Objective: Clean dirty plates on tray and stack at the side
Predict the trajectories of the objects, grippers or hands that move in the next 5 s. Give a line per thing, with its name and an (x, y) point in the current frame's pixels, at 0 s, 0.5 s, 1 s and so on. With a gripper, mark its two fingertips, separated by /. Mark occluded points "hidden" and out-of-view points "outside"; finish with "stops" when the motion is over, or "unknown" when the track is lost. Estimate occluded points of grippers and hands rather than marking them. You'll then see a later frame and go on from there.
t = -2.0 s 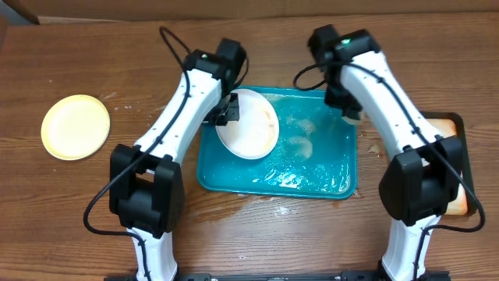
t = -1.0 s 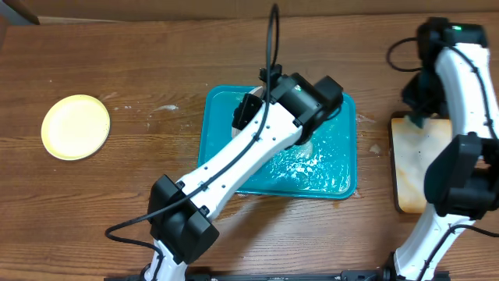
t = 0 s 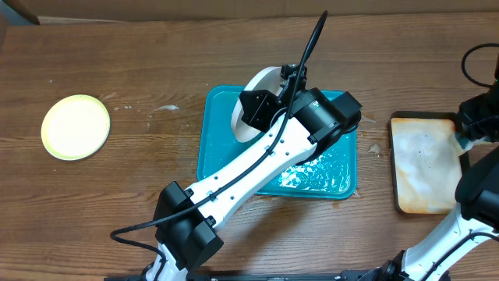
white plate: (258, 104) (258, 102) (258, 102) (260, 103) (261, 105) (270, 110) (264, 97) (195, 94) (110, 125) (78, 132) (79, 128)
robot's left gripper: (241, 96)/(241, 96) (241, 94)/(241, 94) (241, 94)/(241, 94) (242, 93)/(242, 93) (248, 96)/(248, 96) (230, 95)/(230, 95) (245, 94)/(246, 94) (158, 104)/(158, 104) (79, 155)/(80, 155) (68, 175)/(68, 175) (55, 153)/(55, 153)

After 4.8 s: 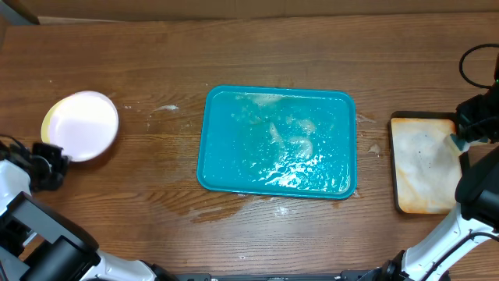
white plate: (83, 126) (73, 131) (69, 139) (73, 129) stops
green and yellow sponge: (460, 144) (460, 144) (461, 145) (461, 146) (463, 145) (466, 130) (463, 136) (446, 152) (423, 159) (413, 151) (411, 149)
robot's left gripper: (68, 158)/(68, 158) (58, 165)/(58, 165) (53, 170)/(54, 169) (44, 187)/(56, 151) (62, 137)/(83, 105) (156, 78)/(194, 72) (216, 87)/(254, 93) stops
robot's right gripper: (467, 145)/(467, 145) (468, 146)/(468, 146) (469, 147)/(469, 147) (469, 147)/(469, 147) (470, 146)/(470, 146) (481, 127)/(481, 127) (485, 128)/(485, 128) (452, 152)/(452, 152) (436, 158)/(436, 158) (426, 142)/(448, 164) (449, 105)/(480, 129)

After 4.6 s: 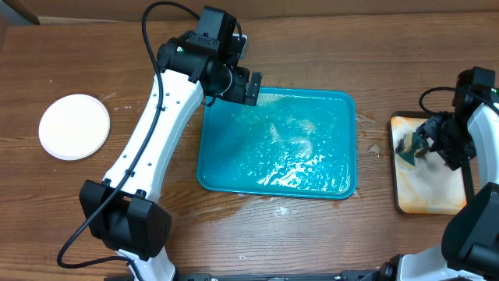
robot's right gripper: (426, 142)/(448, 164) (453, 92)/(487, 115) (461, 93)/outside (396, 166)/(455, 158) (383, 186)/(438, 174) (383, 186)/(438, 175) (383, 186)/(438, 175) (394, 235)/(464, 209) (376, 225)/(438, 202) (362, 189)/(415, 169) (372, 165)/(415, 165)

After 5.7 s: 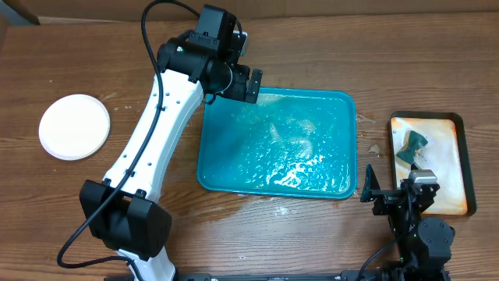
robot's left gripper: (217, 83)/(256, 90) (217, 83)/(256, 90) (217, 83)/(256, 90) (217, 76)/(256, 83) (191, 5)/(240, 17) (104, 24)/(163, 27) (75, 114)/(130, 103) (85, 161)/(136, 151) (104, 173)/(150, 163) (121, 178)/(161, 169) (123, 180)/(162, 170)

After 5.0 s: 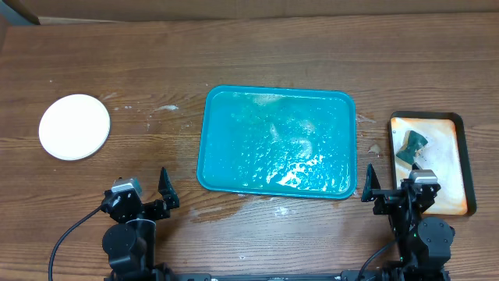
robot's left gripper: (123, 180)/(162, 170) (148, 173)/(187, 173) (157, 172)/(195, 175) (174, 173)/(212, 182) (155, 172)/(194, 175) stops

